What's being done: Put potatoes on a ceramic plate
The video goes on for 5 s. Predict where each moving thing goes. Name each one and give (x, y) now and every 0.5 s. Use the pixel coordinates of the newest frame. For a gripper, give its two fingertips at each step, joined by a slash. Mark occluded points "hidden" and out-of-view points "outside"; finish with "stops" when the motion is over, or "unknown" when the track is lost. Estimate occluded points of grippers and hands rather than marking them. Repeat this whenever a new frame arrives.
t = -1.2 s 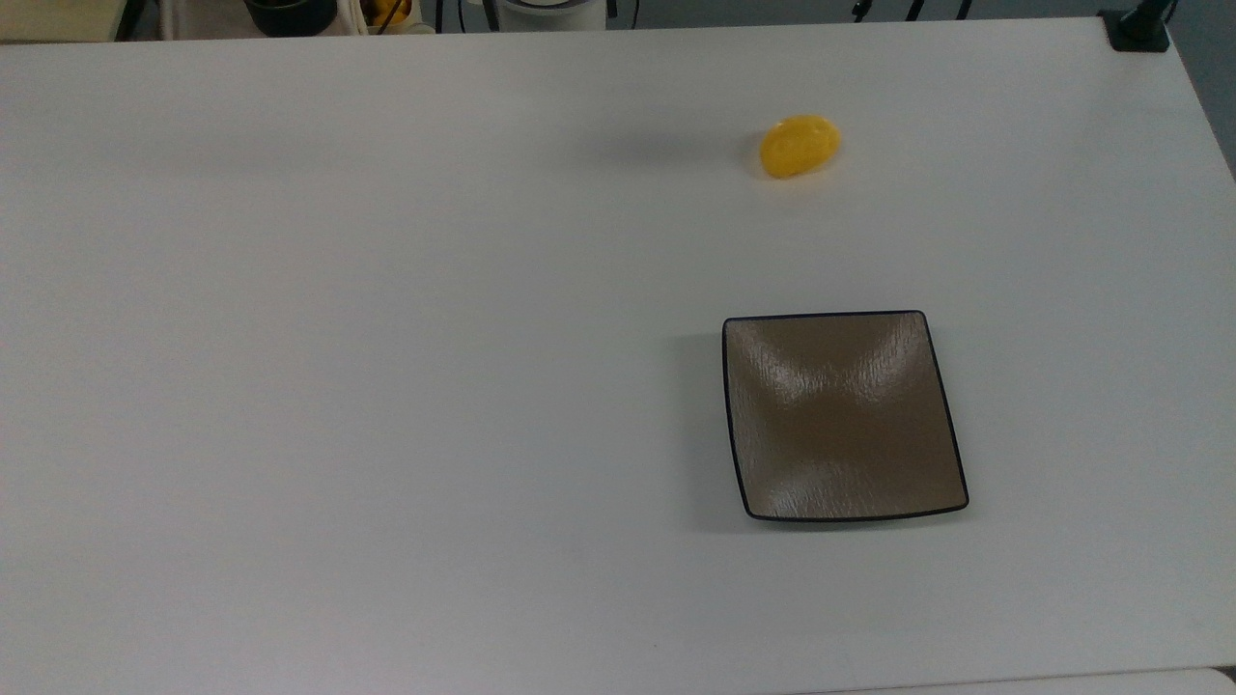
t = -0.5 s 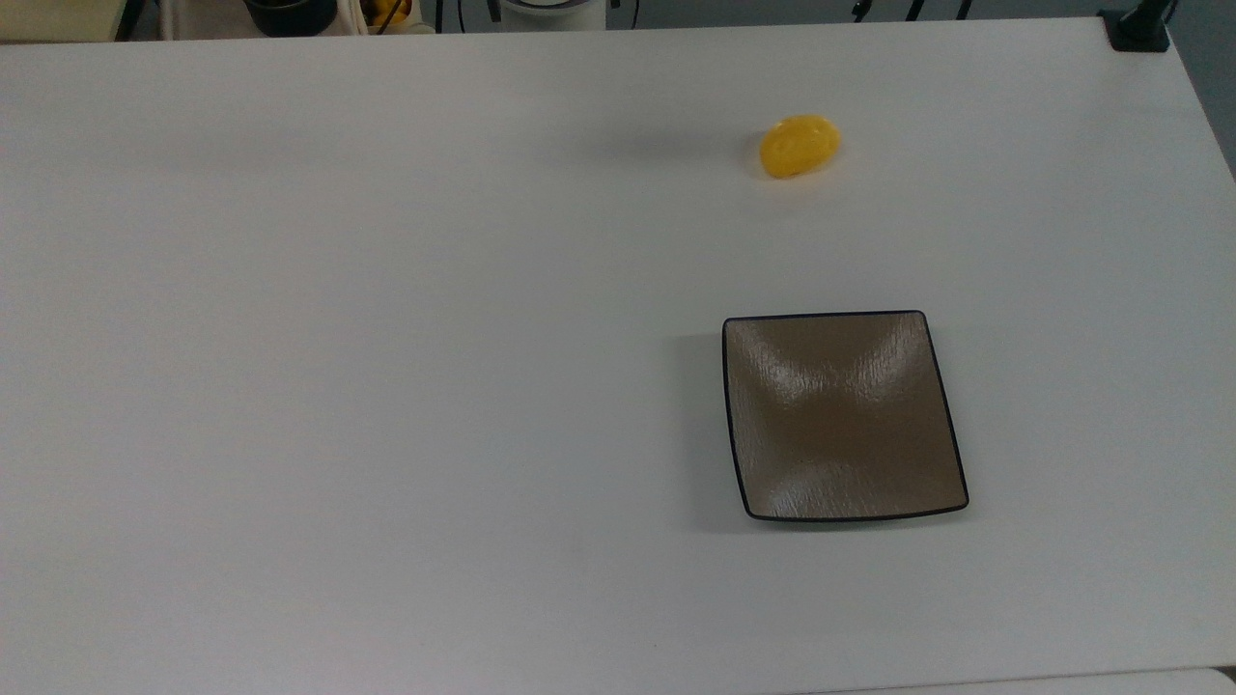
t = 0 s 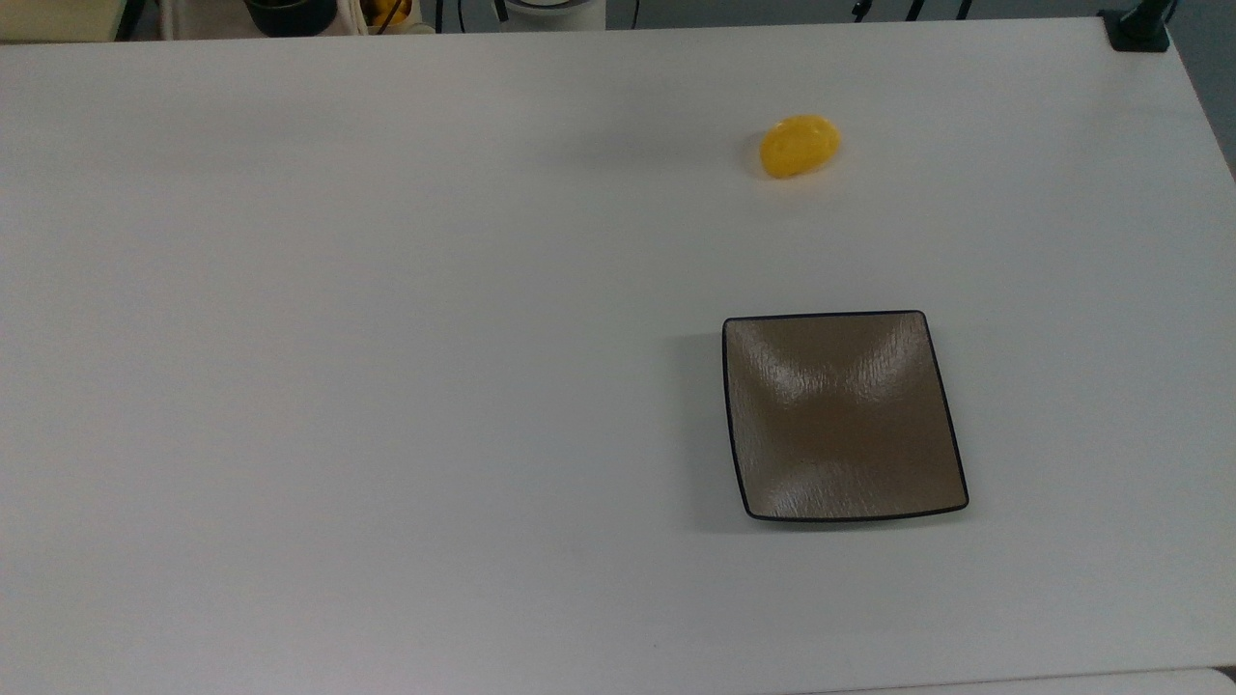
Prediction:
yellow potato: (800, 147) (800, 147) (800, 147) (800, 147) (800, 147) (800, 147) (798, 145) (796, 141) (801, 124) (787, 98) (777, 85)
gripper: (506, 15)/outside (584, 29)/outside (685, 48)/outside (742, 77)/(751, 9) (769, 124)/(757, 58) (790, 160)/(770, 97) (797, 169)/(776, 109) (794, 164)/(780, 123) (794, 158)/(785, 116) (770, 120)/(780, 76) (730, 87)/(773, 52)

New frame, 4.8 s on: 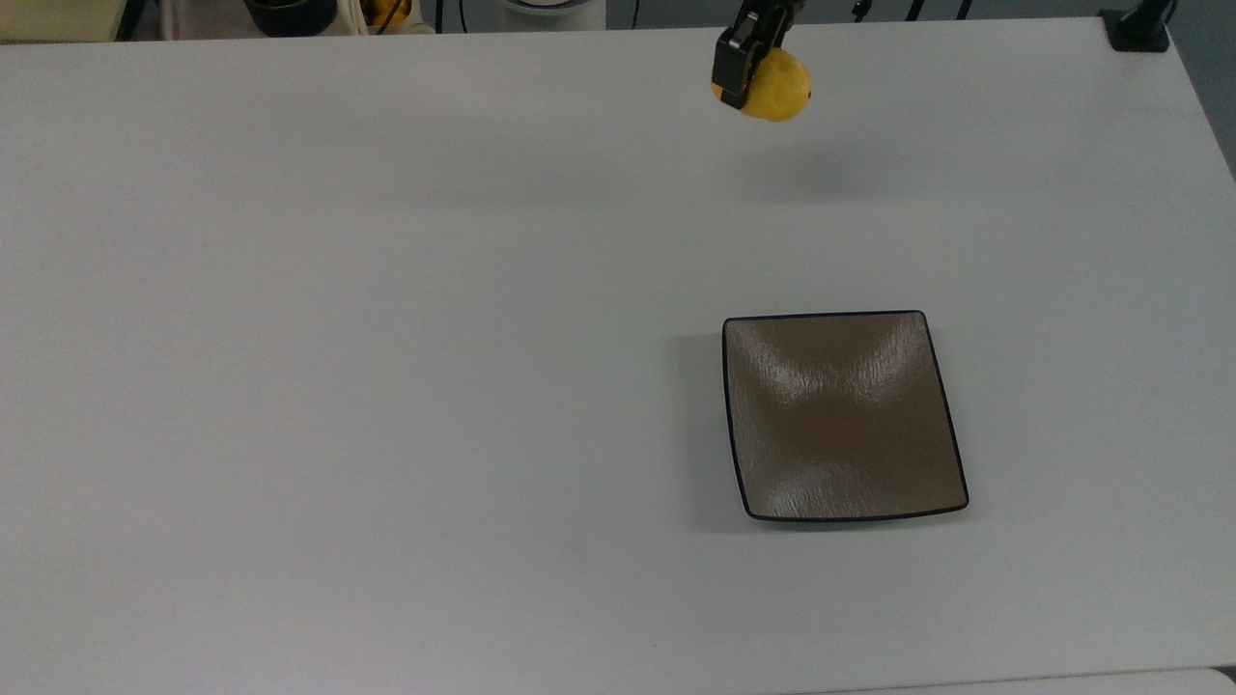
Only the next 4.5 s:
yellow potato: (763, 83) (795, 87) (838, 196) (835, 326) (841, 382) (839, 420) (823, 415) stops
gripper: (735, 101)/(765, 61) (752, 97)/(806, 68) (800, 209)/(862, 186) (798, 331)/(857, 311) (807, 388)/(862, 369) (791, 405)/(858, 384) (791, 395)/(877, 372) (726, 198)/(826, 192) outside/(729, 5) outside

